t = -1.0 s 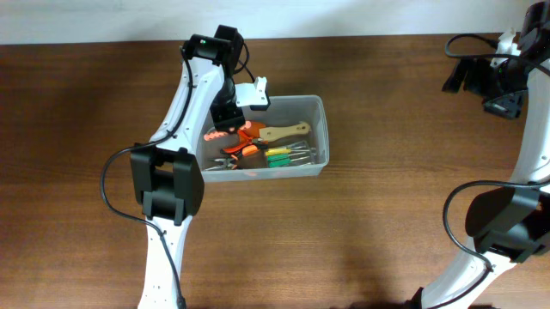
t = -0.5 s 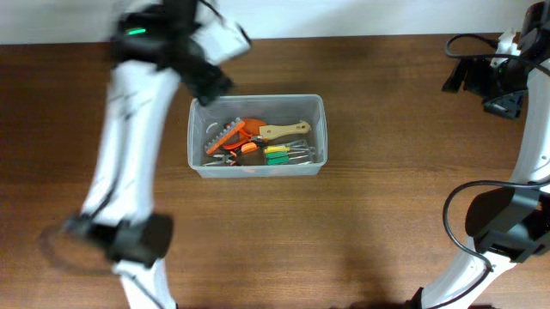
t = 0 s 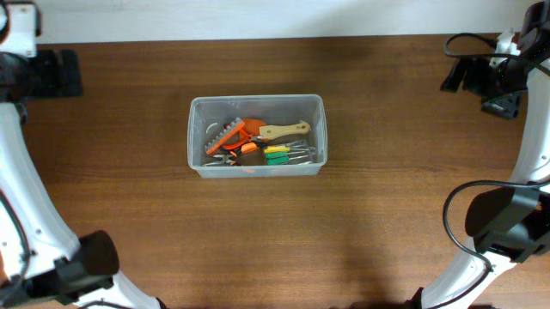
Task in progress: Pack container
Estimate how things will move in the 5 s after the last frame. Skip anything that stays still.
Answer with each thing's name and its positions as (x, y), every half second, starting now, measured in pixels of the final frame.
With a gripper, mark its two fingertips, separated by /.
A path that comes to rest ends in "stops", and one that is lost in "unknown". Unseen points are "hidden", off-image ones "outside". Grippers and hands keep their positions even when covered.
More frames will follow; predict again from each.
left gripper: (15, 57)/(69, 53) (0, 62)/(53, 58) (0, 62)/(53, 58) (0, 62)/(53, 58) (0, 62)/(53, 58) (0, 62)/(53, 58) (0, 62)/(53, 58) (0, 62)/(53, 58) (9, 109)/(89, 113) (29, 136)/(126, 139) (107, 178)/(173, 186)
right gripper: (443, 89)/(490, 112) (437, 92)/(484, 113) (416, 88)/(464, 106) (433, 69)/(524, 73) (407, 197)/(481, 204) (392, 210)/(455, 215) (390, 212)/(452, 216) stops

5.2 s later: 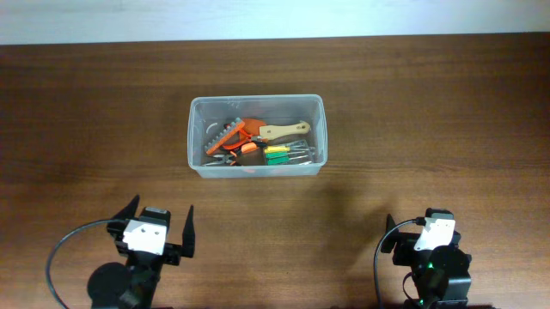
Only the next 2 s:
left gripper: (138, 195)/(192, 205) (150, 204)/(199, 213) (154, 207)/(201, 215) stops

